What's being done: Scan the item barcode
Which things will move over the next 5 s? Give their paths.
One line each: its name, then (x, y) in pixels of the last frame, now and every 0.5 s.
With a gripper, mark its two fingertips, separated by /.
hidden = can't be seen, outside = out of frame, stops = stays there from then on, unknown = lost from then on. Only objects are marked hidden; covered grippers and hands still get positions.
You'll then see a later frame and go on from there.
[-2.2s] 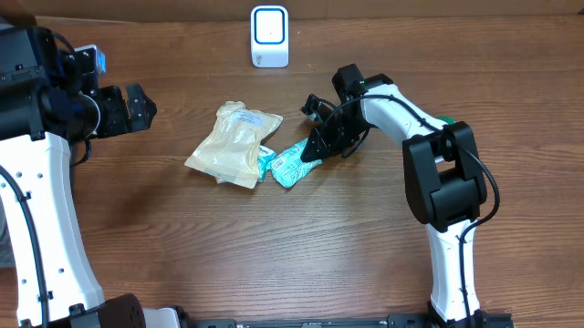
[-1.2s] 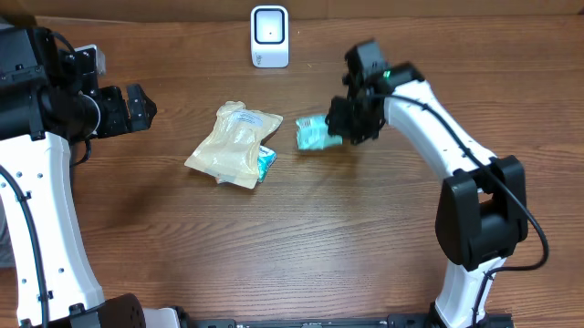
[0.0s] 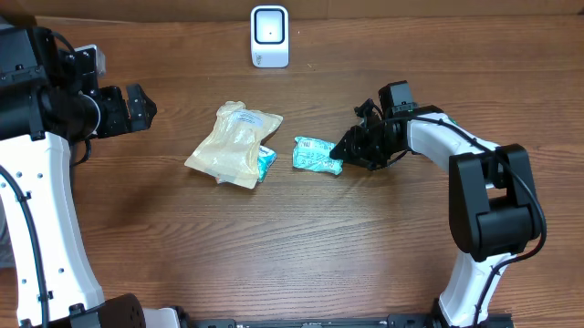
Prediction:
teal wipes packet: (318, 156) (313, 157) (319, 130) (319, 110) (308, 81) hidden hidden hidden (281, 7) (276, 3) (276, 4)
robot's right gripper: (333, 157)/(342, 160) (330, 155)/(330, 155) (341, 127)/(341, 127) (345, 134)/(345, 134) (336, 21)/(336, 21) outside (285, 4)/(286, 2) (283, 11)/(284, 9) (276, 10)/(276, 6) outside outside

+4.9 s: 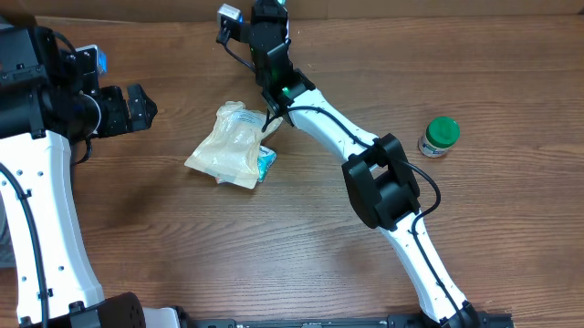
teal wipes packet: (276, 3) (278, 7) (323, 42) (375, 81) (412, 77) (417, 108) stops
robot's right gripper: outside (277, 12)/(277, 12) (337, 18)/(337, 18) (390, 88)/(390, 88) (432, 79)/(432, 79) (423, 100)/(447, 103) (387, 86)/(430, 95) (288, 123)/(321, 128) (253, 136)/(281, 144) (240, 136)/(266, 145) (243, 145)/(251, 148)

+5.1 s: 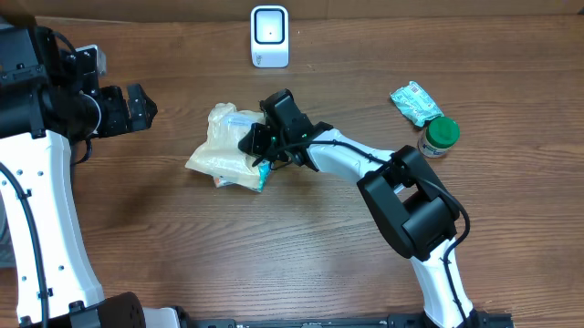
beige pouch with brown label: (231, 148) (304, 132) (352, 126) (316, 149) (317, 169) (317, 169) (317, 169) (306, 174) (295, 180) (304, 170) (313, 161)
small teal tissue pack: (256, 173) (267, 175) (274, 176) (274, 176) hidden (272, 177) (272, 177) (261, 179) (247, 183) stops
robot's right gripper: (245, 148)/(249, 149) (309, 109)/(309, 109) (361, 126)/(361, 126) (321, 156)/(331, 144) (265, 196)/(287, 168) (314, 135)/(347, 127) (344, 147)/(367, 146) (315, 166)/(335, 158) (314, 175)/(314, 175) (322, 161)/(322, 161) (331, 151)/(331, 151)

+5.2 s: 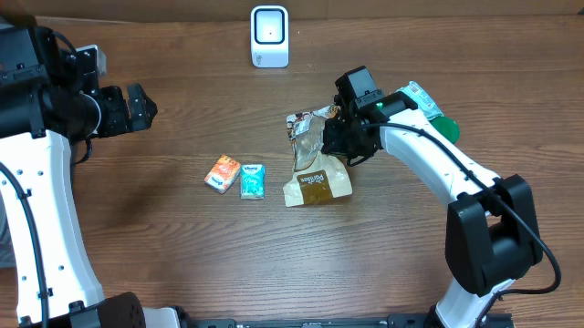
beige pouch with brown label: (317, 157) (317, 157) (317, 157) (317, 157) (314, 160) (310, 165) (305, 164) (300, 164) (297, 163) (292, 161) (284, 158)
small teal tissue pack: (252, 181) (252, 181) (252, 181) (252, 181) (252, 181) (252, 181) (250, 181) (249, 181) (248, 181) (243, 177) (232, 171)
robot's left gripper: (95, 121)/(147, 108) (107, 107)/(149, 93) (253, 121)/(253, 121) (302, 154)/(302, 154) (303, 146)/(303, 146) (302, 150)/(302, 150) (292, 153)/(292, 153) (291, 156)/(291, 156) (291, 156)/(291, 156) (290, 156)/(290, 156) (287, 154)/(287, 154)
robot's right gripper: (330, 151)/(330, 151) (330, 150)/(330, 150) (330, 150)/(330, 150) (330, 151)/(330, 151) (330, 151)/(331, 151) (324, 150)/(343, 153) (324, 153)/(344, 157) (314, 159)/(334, 164) (302, 162)/(317, 169) (297, 163)/(306, 169) (289, 165)/(298, 171)

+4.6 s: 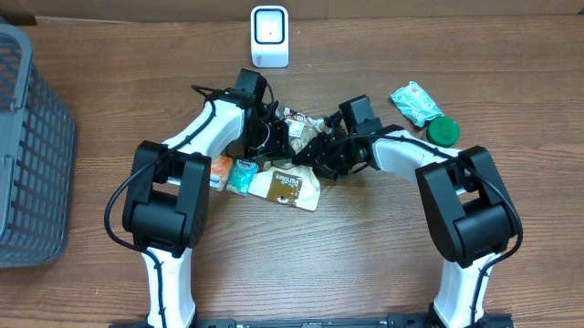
beige pouch with brown label: (291, 160) (283, 158) (278, 157) (289, 159) (308, 169) (307, 153) (306, 137) (307, 83) (308, 30) (300, 19) (294, 30)
small orange tissue pack: (219, 172) hidden hidden (196, 164) stops
small teal tissue pack: (242, 177) (230, 170) (224, 166) stops
robot's left gripper: (288, 155)/(288, 155) (286, 153)/(286, 153) (285, 154)/(285, 154) (266, 120)/(266, 119) (205, 115)/(205, 115) (136, 107)/(138, 105) (110, 118)/(153, 96) stops
robot's right gripper: (294, 163)/(303, 169) (287, 165)/(296, 171) (284, 170)/(284, 170) (293, 177)/(294, 177) (316, 181)/(316, 181) (314, 161)/(314, 161) (317, 149)/(317, 149) (330, 26)/(330, 26) outside (314, 27)/(314, 27) (314, 39)/(314, 39)

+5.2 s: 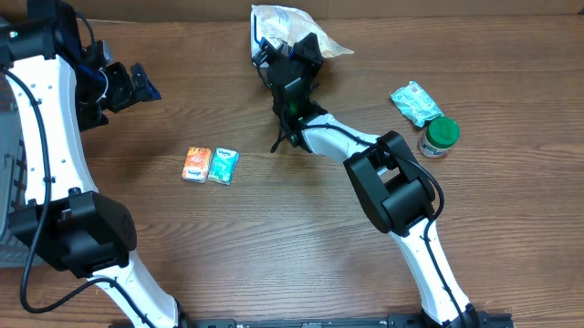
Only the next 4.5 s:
beige pouch with brown label: (294, 32) (283, 30) (262, 19) (408, 60) (475, 125) (455, 157) (447, 172) (461, 181) (477, 188) (473, 191)
robot's right gripper: (314, 38)/(314, 38) (300, 37)/(300, 37) (278, 34)/(278, 34) (418, 86)/(418, 86) (481, 146)/(481, 146) (454, 161)/(458, 165) (449, 144)/(470, 165) (467, 122)/(491, 147) (457, 90)/(484, 114) (356, 95)/(381, 105)

